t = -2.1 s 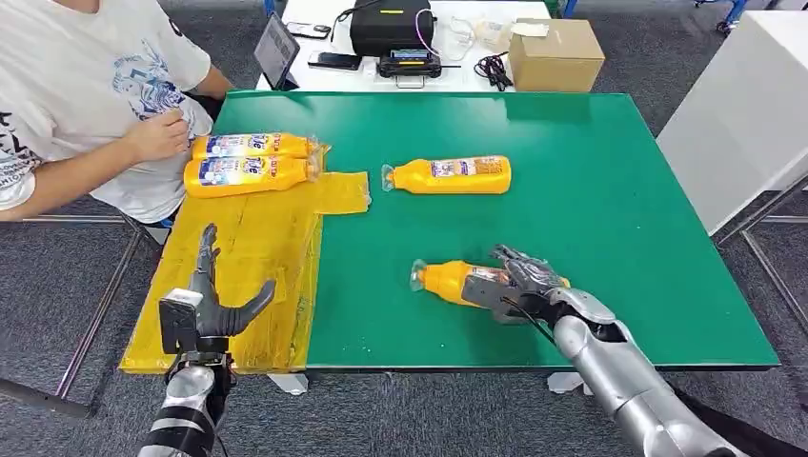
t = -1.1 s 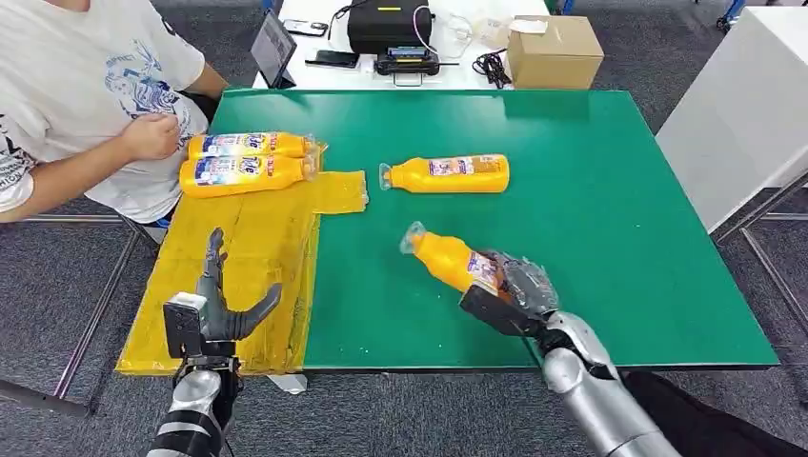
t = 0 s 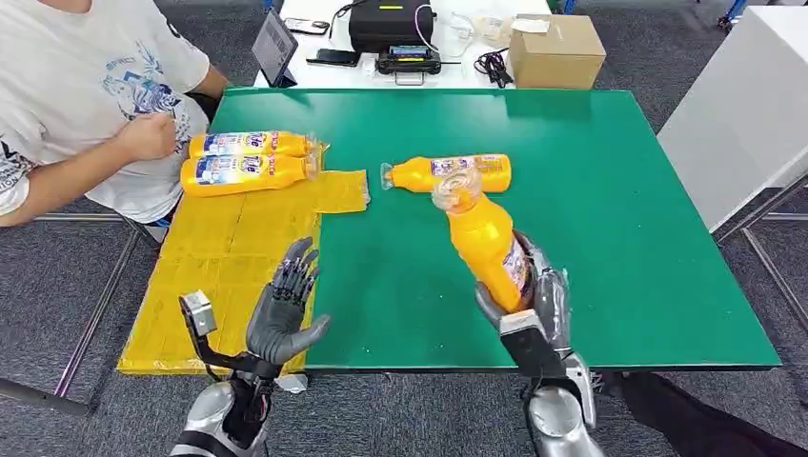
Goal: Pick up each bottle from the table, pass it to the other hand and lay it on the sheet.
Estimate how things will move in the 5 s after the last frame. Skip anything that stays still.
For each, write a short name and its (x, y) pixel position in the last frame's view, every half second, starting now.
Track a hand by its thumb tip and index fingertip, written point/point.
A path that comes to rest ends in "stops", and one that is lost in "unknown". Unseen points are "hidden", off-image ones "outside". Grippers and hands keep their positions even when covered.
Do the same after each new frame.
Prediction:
orange detergent bottle: (487, 246) (377, 288) (366, 290) (361, 294) (316, 322) (313, 323) (307, 321) (306, 307) (278, 285) (263, 273) (230, 236)
orange detergent bottle: (449, 175) (449, 175) (452, 175) (460, 274) stops
left robot hand: (327, 319)/(308, 240) (343, 329)/(323, 256) (348, 345)/(327, 270) (346, 351)/(322, 270) (343, 343)/(332, 261) (337, 342)/(333, 270) (331, 338)/(316, 285) (336, 323)/(311, 266) (304, 276)/(278, 247) (298, 269)/(263, 235) (256, 255)/(263, 210)
right robot hand: (480, 288)/(516, 234) (384, 329)/(407, 270) (374, 333)/(393, 273) (366, 337)/(386, 278) (335, 364)/(343, 304) (328, 365)/(336, 304) (321, 366)/(322, 290) (323, 359)/(350, 270) (355, 332)/(375, 234) (364, 328)/(384, 226) (390, 311)/(408, 192)
human hand on the left: (169, 115)/(174, 125) (376, 159)/(389, 146) (407, 170)/(422, 160) (404, 268)/(420, 260) (389, 202)/(410, 198) (141, 33)/(153, 34) (128, 44)/(143, 45) (124, 48)/(139, 48) (125, 52)/(140, 52) (134, 56)/(148, 56) (137, 59)/(152, 60)

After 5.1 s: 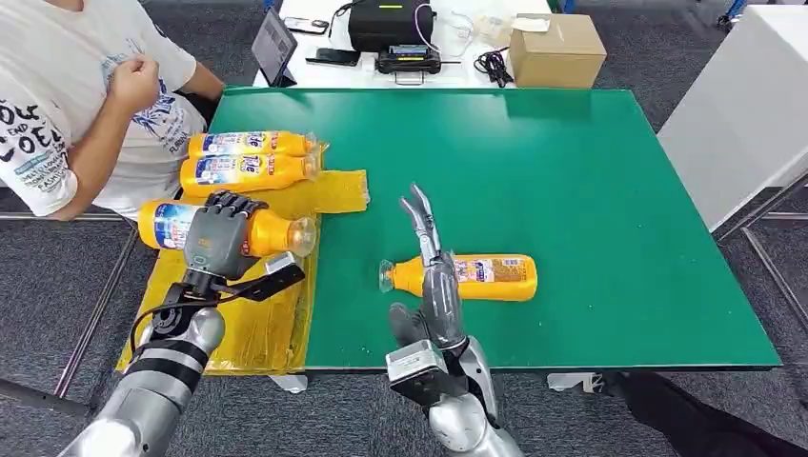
orange detergent bottle: (223, 228) (215, 251) (220, 264) (222, 265) (225, 270) (229, 279) (229, 279) (229, 269) (232, 226) (234, 199) (234, 199)
left robot hand: (247, 252)/(263, 205) (240, 270)/(250, 225) (244, 280)/(256, 239) (250, 285)/(261, 242) (268, 297)/(269, 232) (265, 269)/(271, 230) (240, 248)/(245, 217) (205, 219)/(146, 177) (205, 230)/(120, 179) (225, 244)/(133, 186) (266, 265)/(196, 201)
right robot hand: (395, 308)/(413, 186) (398, 308)/(413, 187) (393, 308)/(404, 188) (390, 307)/(396, 192) (386, 304)/(390, 197) (380, 300)/(381, 201) (371, 303)/(377, 205) (362, 307)/(388, 211) (425, 295)/(444, 215) (466, 293)/(478, 229) (470, 297)/(478, 232)
human hand on the left: (138, 59)/(153, 61) (136, 61)/(151, 63) (140, 66)/(155, 66) (144, 71)/(158, 71) (148, 76)/(162, 77) (174, 122)/(184, 130) (188, 237)/(178, 258) (173, 235)/(173, 256) (185, 198)/(189, 211) (187, 163)/(193, 171) (166, 121)/(172, 131)

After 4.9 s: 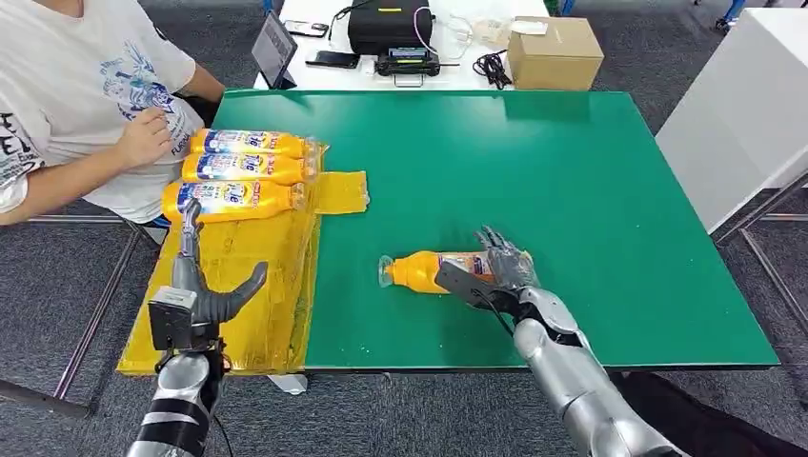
orange detergent bottle: (458, 271) (458, 270) (458, 268) (458, 260) (438, 243) (477, 228) (498, 225) (389, 271) (337, 292) (321, 302) (317, 306)
left robot hand: (264, 265)/(193, 201) (274, 266)/(210, 203) (276, 268)/(213, 205) (280, 266)/(220, 205) (284, 273)/(230, 215) (298, 284)/(253, 223) (314, 298)/(278, 232) (331, 315)/(299, 249) (341, 327)/(314, 256) (344, 337)/(332, 257) (339, 334)/(330, 262)
right robot hand: (470, 297)/(478, 232) (473, 297)/(477, 231) (477, 295)/(477, 235) (477, 285)/(476, 240) (456, 275)/(464, 230) (479, 268)/(508, 222) (488, 273)/(533, 224) (396, 321)/(426, 264) (352, 343)/(374, 282) (341, 359)/(358, 292) (336, 360)/(349, 295)
human hand on the left: (160, 111)/(168, 120) (187, 163)/(189, 175) (181, 184)/(184, 193) outside outside outside outside outside outside outside outside

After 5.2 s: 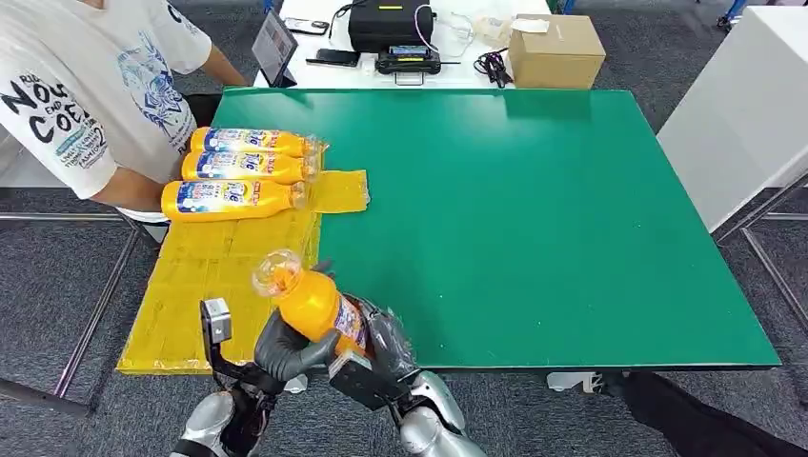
orange detergent bottle: (316, 308) (312, 312) (301, 299) (279, 286) (256, 275) (233, 264) (231, 266) (234, 271) (239, 275) stops
left robot hand: (337, 333)/(330, 264) (336, 335)/(325, 275) (323, 315)/(305, 260) (300, 302)/(290, 250) (276, 292)/(276, 244) (252, 282)/(263, 237) (252, 285)/(264, 243) (259, 292)/(271, 248) (273, 300)/(281, 242) (287, 297)/(295, 241) (281, 272)/(290, 239)
right robot hand: (335, 361)/(346, 297) (330, 365)/(340, 297) (316, 367)/(346, 281) (326, 353)/(368, 255) (341, 334)/(392, 228) (357, 316)/(417, 201) (350, 315)/(410, 199) (338, 319)/(396, 205) (331, 323)/(381, 212) (322, 330)/(365, 221) (321, 333)/(365, 228)
human hand on the left: outside outside outside outside outside outside outside outside (204, 101)/(213, 107) (262, 76)/(273, 64) (268, 81)/(280, 66)

